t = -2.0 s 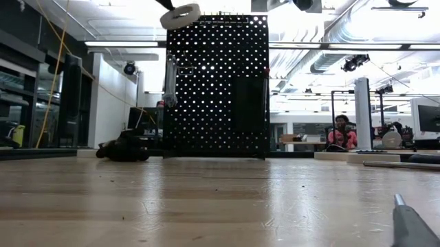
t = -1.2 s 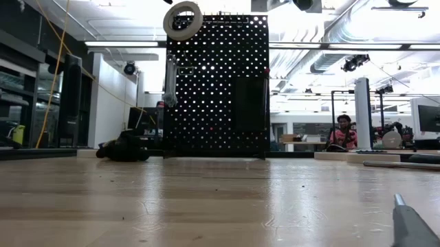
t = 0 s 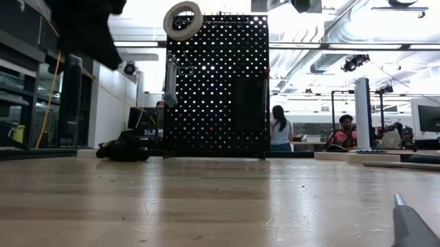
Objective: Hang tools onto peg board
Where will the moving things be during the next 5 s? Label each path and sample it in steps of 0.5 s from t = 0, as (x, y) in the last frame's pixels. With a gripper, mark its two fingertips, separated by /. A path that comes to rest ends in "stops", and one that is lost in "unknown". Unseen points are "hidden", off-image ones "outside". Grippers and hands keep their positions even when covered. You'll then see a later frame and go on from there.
white masking tape roll: (99, 153) (99, 153) (99, 153) (99, 153) (94, 153) (82, 152) (79, 127) (82, 88) hidden hidden hidden
robot's left gripper: (120, 52)/(122, 48) (120, 76)/(126, 70) (106, 105)/(113, 106) (91, 129)/(96, 132) (92, 144)/(95, 148) (83, 146)/(84, 147) (78, 118)/(79, 117) (84, 76)/(86, 74) outside outside outside
robot's right gripper: outside outside/(244, 9) outside/(239, 21) outside/(237, 24) (230, 5)/(240, 28) (230, 5)/(240, 28) (230, 6)/(240, 28) (231, 12)/(240, 33) outside/(230, 12) outside outside

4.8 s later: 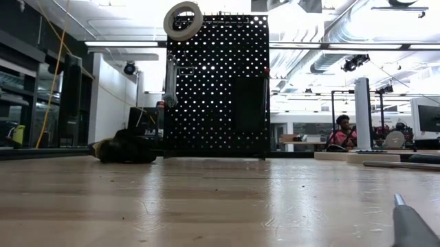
white masking tape roll: hidden hidden hidden hidden hidden hidden (232, 9) (233, 14) (234, 8) (247, 7) (253, 10)
robot's right gripper: outside outside outside outside outside outside (234, 2)/(234, 6) (236, 15)/(237, 18) (234, 9)/(235, 13) outside/(256, 3) (256, 10)/(257, 14)

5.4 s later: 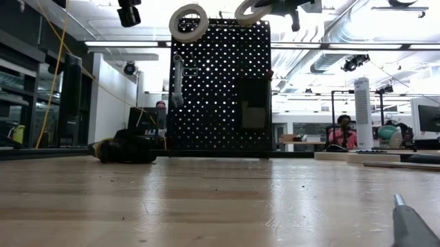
white masking tape roll: (254, 11) (250, 3) hidden hidden hidden hidden hidden hidden hidden hidden (201, 0)
robot's left gripper: outside outside (164, 32)/(166, 17) (179, 50)/(181, 45) (182, 53)/(182, 53) (185, 62)/(185, 62) (183, 65)/(183, 65) (185, 60)/(185, 60) (185, 66)/(185, 66) stops
robot's right gripper: (257, 9)/(258, 12) outside/(253, 2) outside outside outside outside outside outside outside outside outside

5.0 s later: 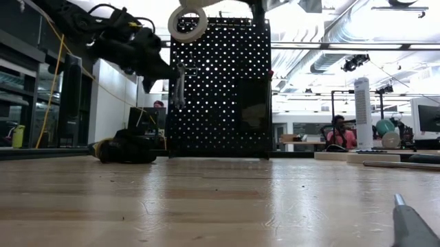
white masking tape roll: (201, 0) (194, 19) (188, 39) (187, 56) (184, 65) (185, 69) stops
robot's left gripper: (182, 65)/(182, 65) (161, 63)/(161, 63) (158, 63)/(158, 63) (158, 63)/(158, 63) (158, 63)/(158, 63) (158, 64)/(158, 64) (156, 54)/(156, 54) (150, 34)/(150, 34) (168, 33)/(168, 33) (174, 45)/(174, 45) (176, 56)/(176, 56)
robot's right gripper: outside (191, 27)/(193, 31) (187, 43)/(188, 47) (192, 52)/(193, 56) (193, 53)/(198, 62) (203, 55)/(209, 62) (207, 50)/(213, 57) (220, 36)/(226, 43) (235, 52)/(235, 53) (234, 52)/(234, 52) (231, 48)/(231, 48)

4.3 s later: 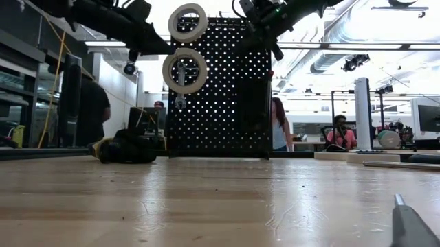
white masking tape roll: (188, 23) (188, 23) (188, 23) (188, 23) (188, 23) (187, 22) (187, 21) (187, 16) (179, 7) (181, 24) (184, 49)
robot's left gripper: (175, 41)/(175, 41) (174, 51)/(174, 51) (169, 35)/(169, 35) (165, 30)/(168, 27) (167, 35)/(172, 23) (177, 34)/(180, 22) (179, 25)/(181, 14) (180, 15)/(180, 12) outside (163, 27)/(162, 24) (178, 44)/(178, 41)
robot's right gripper: (235, 53)/(235, 53) (232, 50)/(232, 50) (229, 45)/(229, 45) (226, 39)/(226, 39) (225, 38)/(225, 38) (225, 38)/(225, 38) (225, 38)/(225, 38) (225, 38)/(225, 38) (225, 39)/(225, 39) (224, 35)/(224, 35) (224, 35)/(224, 35)

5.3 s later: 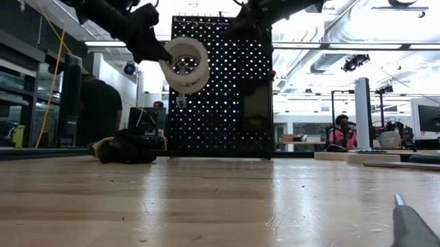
white masking tape roll: (184, 61) (186, 71) stops
white masking tape roll: (337, 156) (337, 156) (337, 156) (337, 156) (337, 156) (337, 156) (337, 149) (339, 115) (340, 89) hidden hidden
white masking tape roll: (373, 158) (373, 158) (373, 158) (373, 158) (373, 158) (373, 158) (377, 159) (394, 160) (408, 161) stops
steel-shafted screwdriver: (403, 165) (403, 165) (403, 165) (403, 165) (403, 165) (403, 165) (404, 165) (411, 166) (416, 167) stops
robot's left gripper: (172, 51)/(172, 48) (174, 61)/(175, 60) (170, 65)/(173, 64) (156, 68)/(159, 65) (136, 50)/(142, 42) (136, 35)/(142, 22) (142, 24)/(146, 9) (147, 13)/outside (154, 14)/(156, 1) outside outside
robot's right gripper: (224, 35)/(224, 35) (224, 35)/(224, 35) (223, 34)/(223, 34) (230, 28)/(230, 28) (285, 85)/(287, 88) (326, 137)/(337, 133) (329, 166)/(337, 161) (349, 156)/(350, 155) (313, 51)/(315, 55) outside outside

